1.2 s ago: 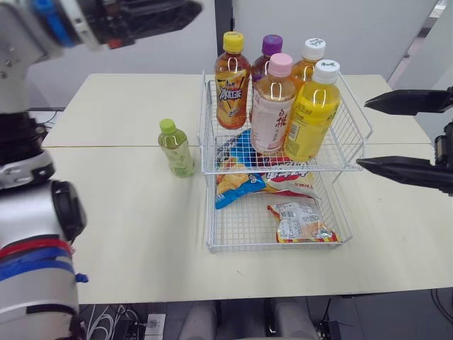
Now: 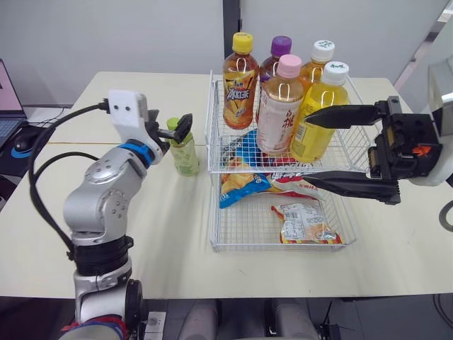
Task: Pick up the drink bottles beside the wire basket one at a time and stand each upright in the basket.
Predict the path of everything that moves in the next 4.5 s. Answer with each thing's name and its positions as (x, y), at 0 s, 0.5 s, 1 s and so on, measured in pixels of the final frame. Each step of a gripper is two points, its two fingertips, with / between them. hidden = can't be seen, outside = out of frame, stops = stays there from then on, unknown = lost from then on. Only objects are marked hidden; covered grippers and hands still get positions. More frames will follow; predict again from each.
green tea bottle with green cap: (183, 148) (184, 148) (186, 148) (184, 89) (182, 30) (212, 61) (233, 93) (235, 101) stops
left gripper: (190, 114)/(158, 110) (191, 117)/(166, 114) (191, 119)/(173, 118) outside outside (253, 30)/(246, 25) (259, 49)/(251, 41) (255, 47)/(242, 31) (203, 65)/(183, 44) (128, 112)/(96, 89)
right gripper: (304, 119)/(302, 177) (307, 119)/(304, 177) (310, 118)/(306, 176) (327, 111)/(322, 167) (343, 103)/(339, 158) (362, 92)/(355, 146) (375, 86)/(365, 140) (382, 83)/(369, 136) (402, 78)/(383, 127) (430, 70)/(404, 114)

